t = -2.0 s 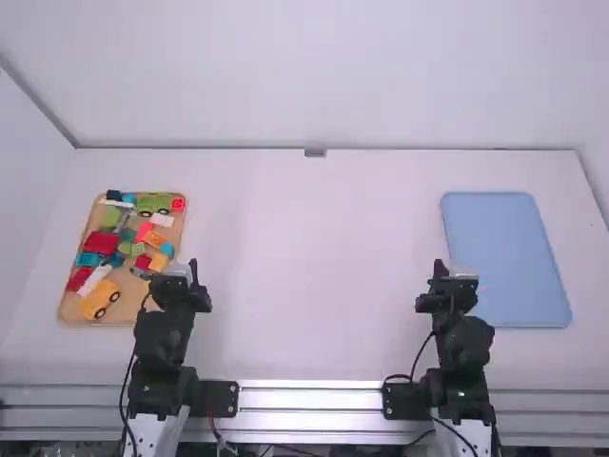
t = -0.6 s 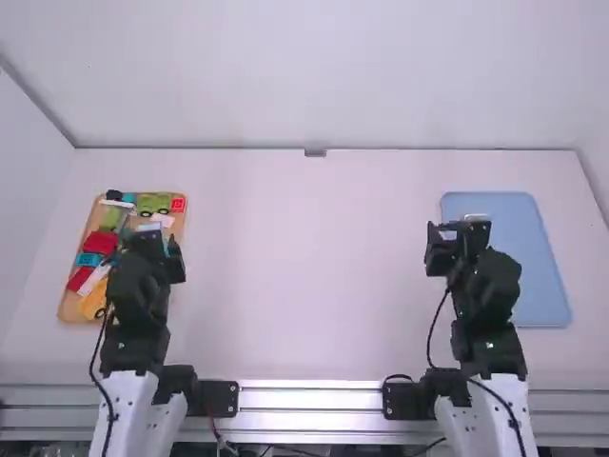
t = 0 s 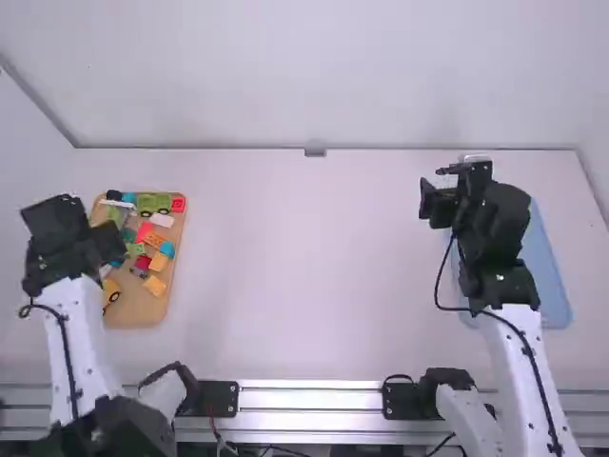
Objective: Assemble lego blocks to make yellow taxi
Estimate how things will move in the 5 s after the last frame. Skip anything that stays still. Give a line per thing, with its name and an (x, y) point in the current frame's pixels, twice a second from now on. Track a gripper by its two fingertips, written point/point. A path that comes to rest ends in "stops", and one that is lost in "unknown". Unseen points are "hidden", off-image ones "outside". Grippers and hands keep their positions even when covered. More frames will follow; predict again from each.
yellow wheeled car base: (99, 299) (99, 299) (99, 299) (99, 299) (99, 299) hidden hidden hidden hidden (102, 294) (124, 249)
robot's left gripper: (68, 251)/(109, 235) (40, 289)/(84, 272) (64, 270)/(99, 281) (74, 280)/(106, 293) (87, 279)/(114, 292) (93, 284)/(120, 300) (98, 286)/(124, 302) (100, 291)/(123, 307) (101, 292)/(119, 308) (101, 289)/(115, 300) (123, 241)/(138, 252)
robot's right gripper: (423, 179)/(465, 174) (419, 157)/(468, 149) (419, 157)/(468, 149) (402, 153)/(451, 141) (402, 153)/(451, 141) (400, 151)/(448, 140) stops

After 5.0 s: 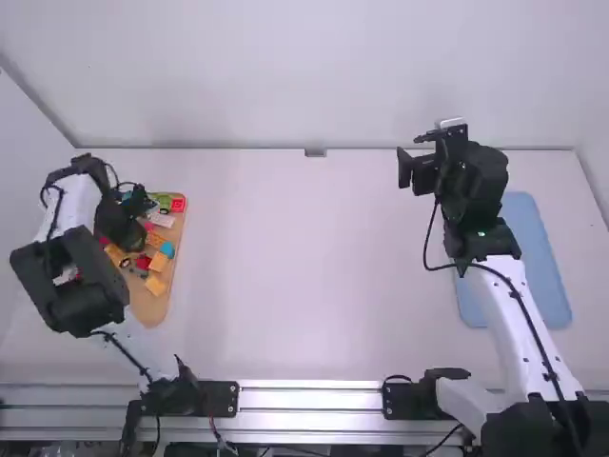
yellow wheeled car base: (124, 249) (218, 216) (303, 244) (308, 260) (312, 262) (314, 268) stops
robot's left gripper: (123, 241)/(138, 252) (219, 204)/(231, 220) (308, 229)/(311, 249) (314, 255)/(316, 274) (314, 255)/(318, 273) (322, 261)/(324, 280) (318, 256)/(322, 289) (321, 226)/(329, 261) (248, 137)/(282, 156) (167, 174)/(207, 165) (152, 207)/(191, 194)
robot's right gripper: (399, 149)/(446, 137) (399, 149)/(446, 137) (399, 149)/(446, 138) (399, 149)/(446, 138) (399, 149)/(446, 138) (399, 149)/(446, 138) (399, 149)/(446, 138) (399, 149)/(446, 138) (394, 149)/(441, 137) (385, 154)/(431, 140) (385, 154)/(431, 140)

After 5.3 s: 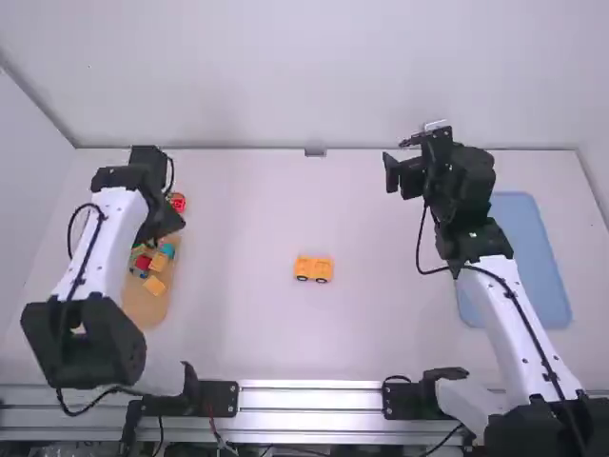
small yellow brick: (155, 285) (155, 285) (155, 285) (155, 285) hidden hidden hidden (193, 235) (278, 188) (292, 192) (300, 195)
robot's left gripper: (124, 249)/(165, 229) (133, 304)/(163, 278) (139, 306)/(163, 284) (146, 306)/(166, 287) (148, 301)/(165, 286) (155, 297)/(165, 287) (155, 297)/(165, 289) (180, 219)/(191, 217) (275, 189)/(281, 197) (299, 195)/(301, 204) (302, 199)/(302, 208)
robot's right gripper: (385, 154)/(430, 140) (385, 152)/(431, 138) (382, 152)/(428, 138) (376, 152)/(421, 137) (372, 152)/(417, 136) (360, 157)/(404, 135) (360, 157)/(404, 135) (333, 171)/(367, 141) (320, 192)/(323, 155) (306, 204)/(304, 179) (300, 201)/(300, 183)

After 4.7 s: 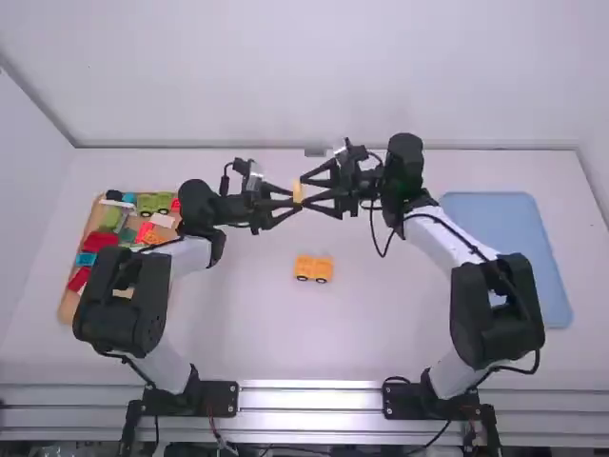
small yellow brick: (298, 194) (302, 196) (304, 196) (304, 196) (325, 197) (344, 207) (357, 247) (361, 258) (360, 266) stops
robot's left gripper: (300, 197)/(301, 206) (304, 201)/(304, 210) (305, 200)/(305, 209) (304, 191)/(306, 215) (304, 203)/(308, 224) (265, 203)/(293, 206) (232, 162)/(269, 165) (226, 179)/(265, 183) stops
robot's right gripper: (302, 202)/(301, 181) (297, 201)/(297, 187) (299, 200)/(299, 190) (300, 200)/(299, 192) (316, 174)/(320, 168) (337, 199)/(346, 195) (349, 242)/(359, 240) (355, 253)/(365, 254) (365, 264)/(372, 270) (360, 269)/(362, 278) (361, 263)/(364, 277)

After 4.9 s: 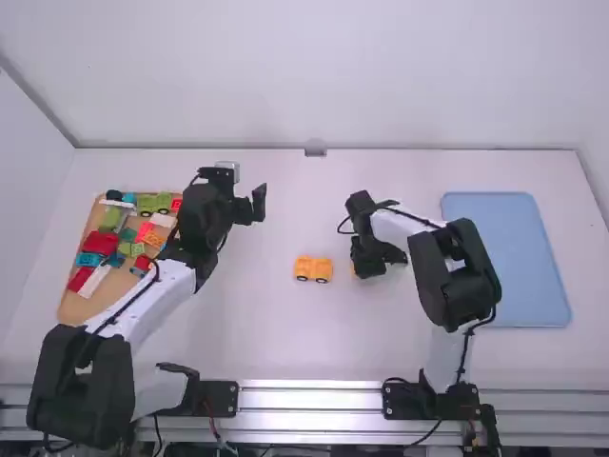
robot's left gripper: (226, 181)/(265, 186) (226, 181)/(265, 186) (226, 182)/(265, 186) (227, 182)/(265, 185) (226, 185)/(264, 188) (259, 196)/(288, 221) (281, 208)/(298, 244) (297, 232)/(302, 269) (304, 242)/(302, 279) (311, 249)/(307, 285) (313, 247)/(309, 283)
robot's right gripper: (361, 266)/(363, 275) (358, 258)/(364, 284) (362, 231)/(375, 262) (354, 201)/(387, 220) (386, 186)/(425, 180) (365, 224)/(383, 199) (351, 245)/(345, 211) (353, 267)/(346, 233) (347, 275)/(340, 243) (354, 282)/(351, 249) (360, 284)/(362, 250)

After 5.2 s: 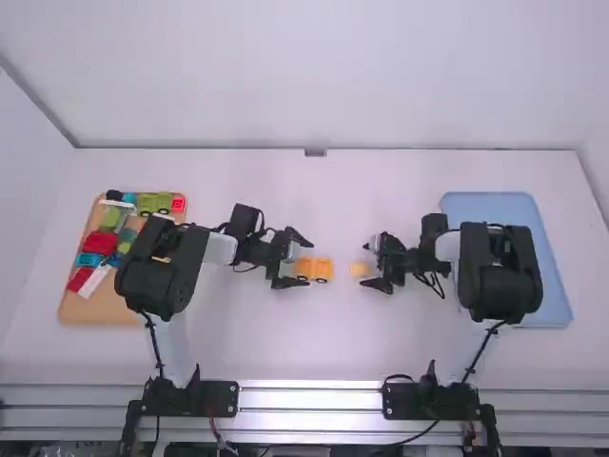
small yellow brick: (360, 269) (360, 269) (360, 269) (359, 268) (354, 263) (349, 258) (344, 253) (340, 249) (334, 245) (325, 239) (330, 256)
robot's left gripper: (314, 247)/(309, 283) (314, 246)/(311, 281) (314, 246)/(311, 281) (314, 246)/(311, 281) (317, 246)/(315, 282) (314, 255)/(312, 289) stops
robot's right gripper: (360, 282)/(363, 248) (359, 284)/(361, 252) (356, 279)/(354, 257) (358, 275)/(358, 264) (355, 277)/(355, 268) (347, 266)/(345, 256) (346, 259)/(344, 249) (336, 255)/(335, 245) (334, 247)/(332, 237) (328, 245)/(329, 235) (330, 261)/(331, 251)

